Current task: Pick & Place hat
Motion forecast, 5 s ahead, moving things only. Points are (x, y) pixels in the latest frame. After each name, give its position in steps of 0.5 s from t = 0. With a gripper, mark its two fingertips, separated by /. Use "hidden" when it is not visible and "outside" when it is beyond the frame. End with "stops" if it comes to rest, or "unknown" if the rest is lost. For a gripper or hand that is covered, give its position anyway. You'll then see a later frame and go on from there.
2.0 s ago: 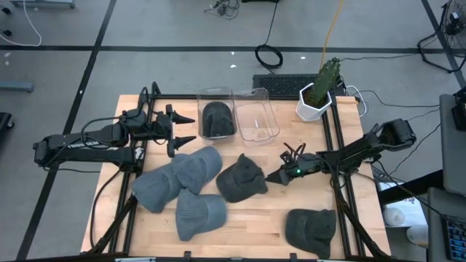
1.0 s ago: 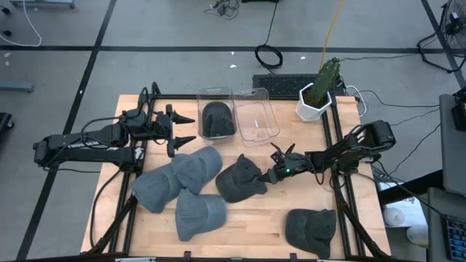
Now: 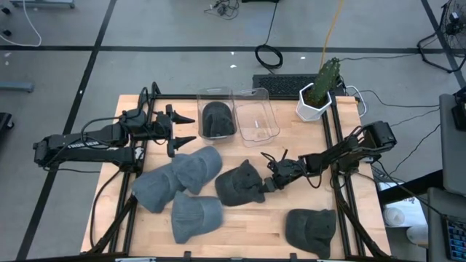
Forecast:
dark gray cap: (240, 185) (239, 184) (233, 183) (231, 182) (230, 181) (229, 180) (229, 180) (224, 183) (219, 186) stops
blue-gray cap: (196, 216) (196, 216) (191, 219) (190, 220) (189, 220) (188, 221) (188, 221) (185, 223) (180, 227) stops
robot's right gripper: (270, 192)/(276, 189) (261, 189)/(266, 186) (248, 187)/(251, 184) (245, 185)/(246, 183) (244, 185)/(244, 183) (248, 180)/(251, 178) (250, 175)/(254, 172) (243, 182)/(247, 179) (239, 184)/(241, 181) (243, 194)/(243, 190) (246, 194)/(245, 185)

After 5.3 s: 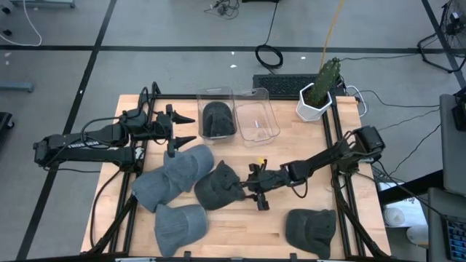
dark gray cap: (218, 187) (218, 187) (216, 186) (232, 145) (241, 115) (238, 109) (230, 113) (225, 111) (227, 107) (220, 98) (217, 127)
robot's left gripper: (196, 121)/(197, 137) (196, 121)/(197, 137) (196, 121)/(197, 137) (195, 116)/(196, 132) (197, 110)/(201, 124) (210, 101)/(213, 106) (216, 106)/(218, 107) (219, 109)/(219, 111) (219, 110)/(219, 111) (211, 105)/(211, 105) (206, 129)/(206, 129)
robot's right gripper: (243, 198)/(241, 189) (240, 200)/(239, 191) (236, 195)/(236, 195) (251, 160)/(251, 160) (255, 131)/(255, 131) (253, 127)/(253, 127) (251, 130)/(251, 130) (252, 124)/(252, 124) (255, 119)/(255, 119) (255, 122)/(257, 119) (248, 143)/(248, 135)

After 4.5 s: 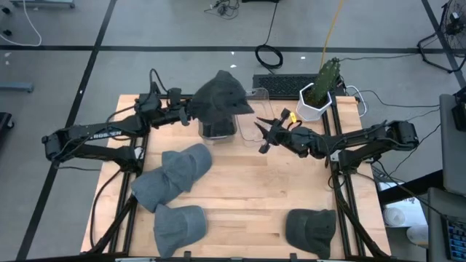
dark gray cap: (220, 98) (217, 127) (217, 133) (218, 130) (221, 131) (220, 129) (221, 130) (229, 136) (237, 143) (239, 130) (241, 124)
robot's left gripper: (211, 105)/(211, 105) (206, 129)/(206, 129) (206, 136)/(205, 136) (206, 134)/(205, 134) (207, 131)/(207, 131) (207, 130)/(207, 130) (207, 130)/(207, 130) (204, 118)/(202, 123) (199, 104)/(199, 112) (201, 109)/(201, 116) (202, 111)/(202, 119)
robot's right gripper: (255, 122)/(257, 119) (248, 143)/(248, 135) (245, 139)/(241, 130) (245, 143)/(237, 133) (246, 155)/(235, 147) (242, 153)/(232, 145) (235, 149)/(235, 149) (235, 152)/(235, 152) (228, 137)/(228, 137) (228, 124)/(228, 124) (230, 115)/(230, 115)

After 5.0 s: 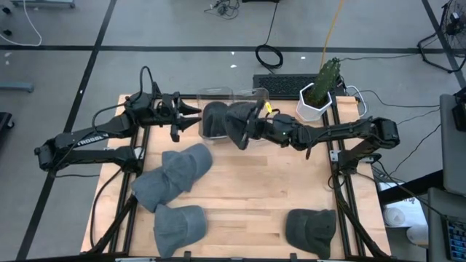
dark gray cap: (241, 124) (241, 109) (238, 106) (236, 106) (234, 100) (232, 98) (224, 98) (216, 98) (213, 107) (203, 134) (200, 151)
robot's left gripper: (202, 111)/(202, 119) (206, 105)/(211, 117) (214, 113)/(218, 126) (225, 114)/(229, 124) (221, 101)/(227, 110) (219, 102)/(220, 103) (209, 96)/(209, 96) (196, 89)/(197, 89) (199, 105)/(200, 106) (188, 120)/(188, 121) (196, 133)/(196, 134)
robot's right gripper: (230, 115)/(230, 115) (233, 100)/(233, 100) (235, 93)/(235, 93) (234, 94)/(234, 94) (233, 97)/(233, 97) (232, 100)/(232, 100) (229, 110)/(231, 106) (230, 133)/(232, 119) (244, 124)/(247, 113) (233, 133)/(234, 122) (231, 143)/(234, 133)

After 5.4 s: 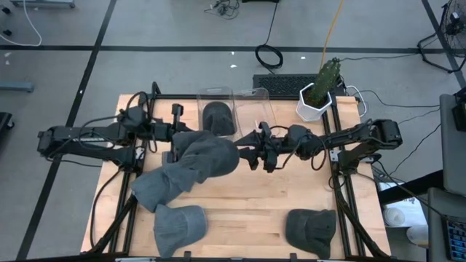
dark gray cap: (206, 154) (207, 147) (208, 140) (210, 131) (220, 117) (220, 120) (219, 123) (217, 125) (212, 120) (212, 110) (213, 103)
robot's left gripper: (202, 135)/(202, 136) (207, 139)/(207, 139) (210, 137)/(209, 139) (195, 98)/(200, 107) (196, 99)/(204, 116) (200, 109)/(205, 126) (203, 103)/(209, 118) (205, 109)/(206, 110) (198, 98)/(198, 99) (195, 83)/(195, 83) (207, 84)/(207, 84)
robot's right gripper: (232, 152)/(234, 143) (233, 155)/(235, 148) (233, 146)/(233, 146) (236, 125)/(236, 125) (246, 116)/(246, 116) (245, 115)/(245, 115) (244, 118)/(244, 118) (243, 122)/(243, 122) (242, 128)/(246, 116) (253, 119)/(264, 101) (256, 120)/(266, 102)

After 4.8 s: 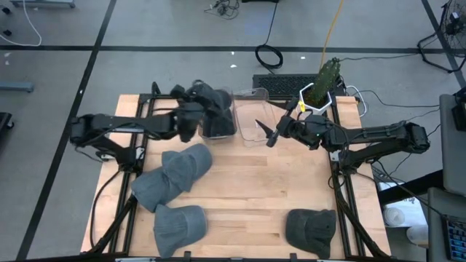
dark gray cap: (213, 103) (215, 104) (214, 108) (216, 112) (218, 115) (220, 118) stops
robot's left gripper: (203, 84)/(203, 84) (211, 87)/(211, 87) (209, 92)/(209, 92) (212, 93)/(212, 93) (219, 104)/(219, 104) (223, 116)/(223, 117) (220, 114)/(224, 118) (196, 104)/(206, 112) (191, 112)/(191, 112) (194, 113)/(194, 113) (203, 123)/(203, 123)

